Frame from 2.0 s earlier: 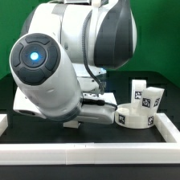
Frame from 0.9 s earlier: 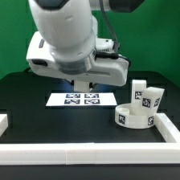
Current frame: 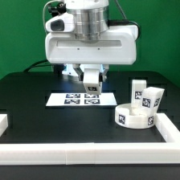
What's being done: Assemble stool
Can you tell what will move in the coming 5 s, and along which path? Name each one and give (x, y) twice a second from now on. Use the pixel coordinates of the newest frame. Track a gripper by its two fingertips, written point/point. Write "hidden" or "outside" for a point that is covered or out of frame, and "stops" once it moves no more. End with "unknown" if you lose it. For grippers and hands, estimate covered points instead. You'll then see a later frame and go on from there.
white stool leg: (93, 82) (93, 87) (99, 86) (115, 87) (122, 90) (123, 92) (122, 94) (122, 95) (126, 94) (129, 95) (131, 95)
white stool leg: (150, 102) (150, 102) (150, 102) (150, 102) (150, 102) (149, 102) (147, 102) stops
gripper: (84, 80)/(98, 81) (86, 82)/(100, 82) (92, 79)/(107, 80) (107, 78)/(122, 78) (114, 82)/(128, 82) (117, 85)/(132, 85) (115, 88)/(130, 88) (115, 88)/(130, 88) (109, 87)/(136, 88) (114, 80)/(142, 78) (114, 79)/(142, 78)

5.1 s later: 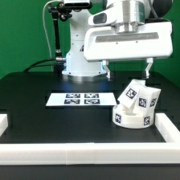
white stool leg: (131, 95) (131, 95) (131, 95) (131, 95) (131, 95) (130, 95) (129, 95) (129, 95) (127, 95) (122, 97) (120, 97)
white stool leg: (137, 95) (137, 95) (137, 95) (137, 95) (137, 95) (137, 95) (137, 95) (136, 95) (134, 95) (132, 96) (131, 96)
white stool leg: (147, 102) (147, 102) (147, 102) (147, 102) (147, 102) (147, 102) (146, 102) (151, 101) (151, 101) (150, 102) (148, 102)
gripper: (114, 79)/(142, 78) (116, 80)/(144, 79) (116, 81)/(144, 80) (119, 82)/(146, 80) (118, 83)/(145, 82) (123, 85)/(150, 84) (122, 89)/(149, 88) (124, 88)/(139, 87) (122, 88)/(138, 87) (114, 90)/(129, 90) (112, 91)/(127, 91)

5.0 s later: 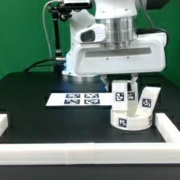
round white stool seat: (131, 118) (131, 118) (130, 118) (128, 118) (128, 118) (129, 118) (131, 118) stops
white stool leg: (148, 102) (148, 102) (146, 103) (144, 103) (143, 103) (143, 103) (145, 103) stops
gripper: (112, 91)/(127, 91) (112, 91)/(127, 91) (113, 91)/(127, 91) (114, 90)/(125, 93) (113, 92)/(121, 95) (118, 92)/(122, 96) (123, 92)/(122, 96) (124, 88)/(124, 96) (122, 83)/(130, 89) (118, 84)/(137, 86) (108, 84)/(136, 83)

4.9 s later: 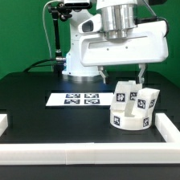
white stool leg: (121, 97) (121, 97) (121, 97) (121, 97) (121, 97) (121, 97) (120, 97) (118, 97) (116, 98) (111, 99) (110, 100)
round white stool seat: (131, 118) (131, 118) (131, 118) (131, 118) (131, 118) (131, 118) (130, 118) (128, 118) (126, 118) (123, 118) (123, 118)
white stool leg: (134, 96) (134, 96) (134, 96) (134, 96) (134, 96) (134, 96) (134, 96) (132, 96) (129, 96) (125, 96) (125, 96)
white stool leg: (145, 103) (145, 103) (145, 103) (145, 103) (145, 103) (145, 103) (145, 103) (142, 103) (140, 103) (137, 103) (137, 103)
gripper: (110, 84)/(137, 83) (107, 84)/(135, 80) (105, 84)/(131, 80) (111, 79)/(130, 73) (116, 83)/(123, 76) (116, 92)/(120, 85) (114, 92)/(117, 88) (112, 92)/(116, 88) (106, 92)/(116, 89) (102, 92)/(116, 90) (102, 91)/(117, 91)

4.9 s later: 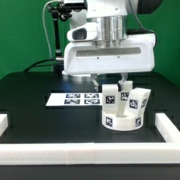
white stool leg: (110, 100) (109, 99) (109, 99) (111, 98) (111, 98) (112, 98) (115, 97) (116, 97) stops
round white stool seat: (123, 118) (123, 118) (125, 119) (128, 120) (129, 120) (130, 120) (133, 120) stops
white stool leg: (125, 96) (126, 96) (130, 97) (138, 98) (141, 98) (141, 97) (147, 98) (147, 100) stops
white stool leg: (137, 103) (137, 103) (138, 104) (137, 106) (136, 106) (136, 106) (134, 107) (135, 108) stops
gripper: (102, 92)/(117, 91) (103, 91)/(117, 92) (107, 91)/(118, 93) (112, 90)/(118, 93) (116, 90)/(117, 93) (120, 90)/(115, 94) (125, 90)/(116, 94) (127, 87)/(114, 95) (126, 79)/(120, 85) (122, 79)/(125, 82) (117, 80)/(139, 80)

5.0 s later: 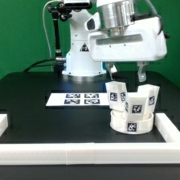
white stool leg: (116, 97) (116, 97) (116, 97) (116, 97) (116, 97) (116, 97) (115, 98) (116, 98) (118, 98) (119, 98) (121, 98)
white stool leg: (135, 108) (135, 108) (135, 108) (135, 108) (135, 108) (134, 108) (134, 108) (134, 108) (134, 108) (133, 108) (128, 109)
gripper: (117, 80)/(139, 80) (113, 81)/(139, 80) (111, 82)/(139, 79) (107, 83)/(133, 80) (106, 87)/(127, 82) (109, 88)/(126, 84) (112, 88)/(123, 86) (111, 87)/(124, 86) (110, 87)/(125, 86) (111, 87)/(125, 87) (115, 86)/(125, 88)

